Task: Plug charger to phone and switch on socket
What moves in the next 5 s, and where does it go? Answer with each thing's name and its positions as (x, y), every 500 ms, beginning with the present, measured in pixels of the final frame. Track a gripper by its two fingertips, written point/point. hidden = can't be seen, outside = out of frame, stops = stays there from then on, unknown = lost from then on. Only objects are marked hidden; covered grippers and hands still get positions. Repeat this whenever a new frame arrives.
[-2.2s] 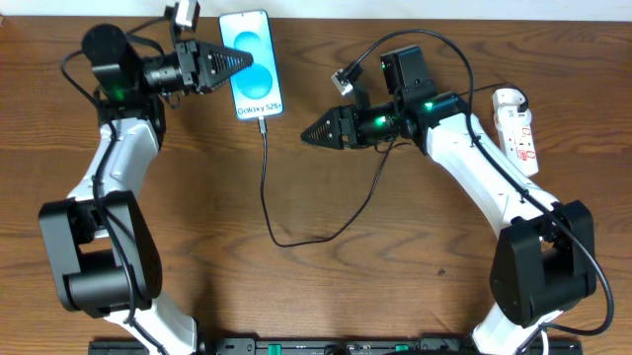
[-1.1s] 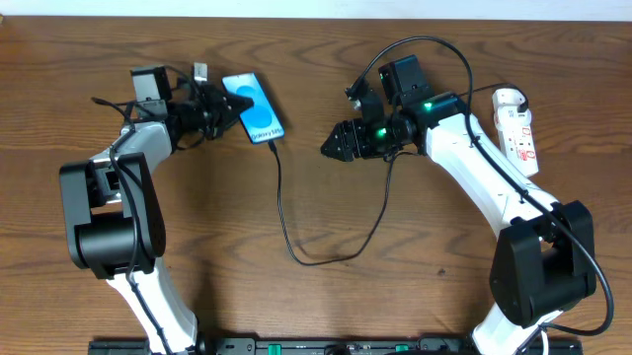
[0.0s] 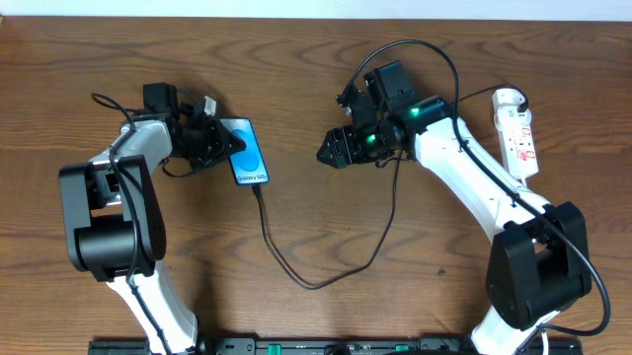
robot's left gripper: (238, 149)/(242, 147) (220, 150)/(236, 142) (208, 155)/(228, 146) (187, 120)/(211, 112) (203, 119)/(225, 112) (202, 137)/(237, 123) stops
robot's right gripper: (320, 157)/(346, 153) (322, 156)/(348, 152) (322, 147)/(343, 145) (350, 123)/(348, 118) (358, 119)/(354, 114) (360, 118)/(356, 111) (356, 121)/(365, 115) (385, 133)/(422, 118) (405, 134)/(452, 120) (441, 131)/(501, 103) (438, 195)/(494, 173)

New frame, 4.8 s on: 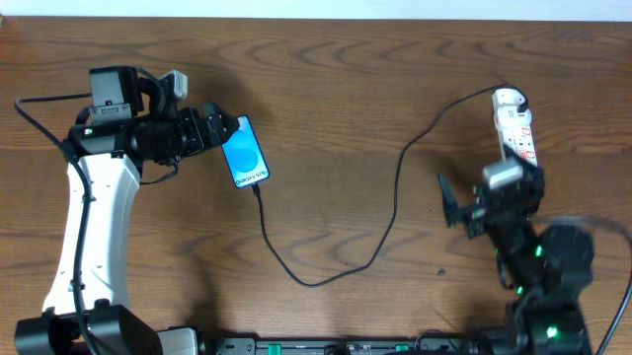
robot's left gripper: (202, 137)/(238, 123) (202, 137)/(238, 123) (202, 137)/(238, 123) (202, 137)/(238, 123) (197, 131)/(235, 119) (169, 130)/(219, 127) (161, 138)/(211, 132) stops
robot's right gripper: (440, 175)/(499, 150) (431, 209)/(484, 188) (428, 214)/(480, 194) (428, 214)/(480, 194) (428, 214)/(480, 194) (428, 214)/(480, 194) (428, 214)/(480, 194) (431, 210)/(485, 191) (439, 206)/(494, 191) (471, 152)/(525, 150) (520, 130)/(545, 136)

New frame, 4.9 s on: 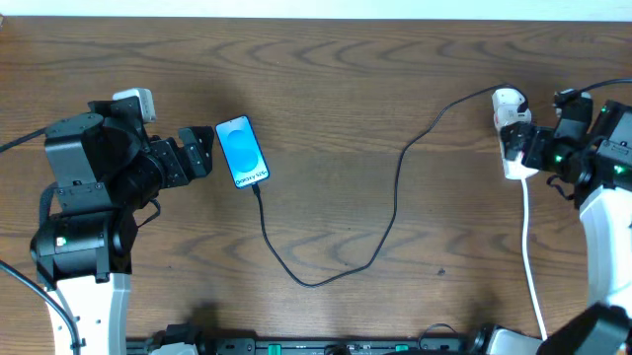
robot's right gripper: (505, 130)/(547, 138) (561, 132)/(561, 132) (551, 116)/(551, 116) (532, 123)/(532, 123) (529, 125)/(529, 125) (527, 126)/(527, 126) (527, 127)/(527, 127) (526, 127)/(526, 127) (523, 131)/(523, 131) (523, 132)/(523, 132) (555, 108)/(555, 108)

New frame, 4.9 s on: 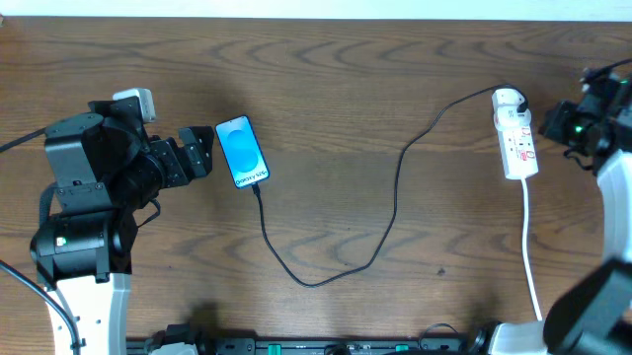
robot's left gripper: (162, 138)/(211, 130) (162, 138)/(211, 130) (162, 138)/(211, 130) (162, 138)/(211, 130) (162, 138)/(211, 130) (162, 138)/(211, 130) (162, 138)/(211, 130) (150, 135)/(207, 137) (167, 181)/(220, 187) (169, 200)/(221, 204) (166, 202)/(218, 204)
robot's right gripper: (548, 114)/(548, 114) (524, 128)/(533, 130) (498, 154)/(556, 152) (483, 153)/(545, 139) (447, 201)/(504, 183) (438, 212)/(492, 196) stops

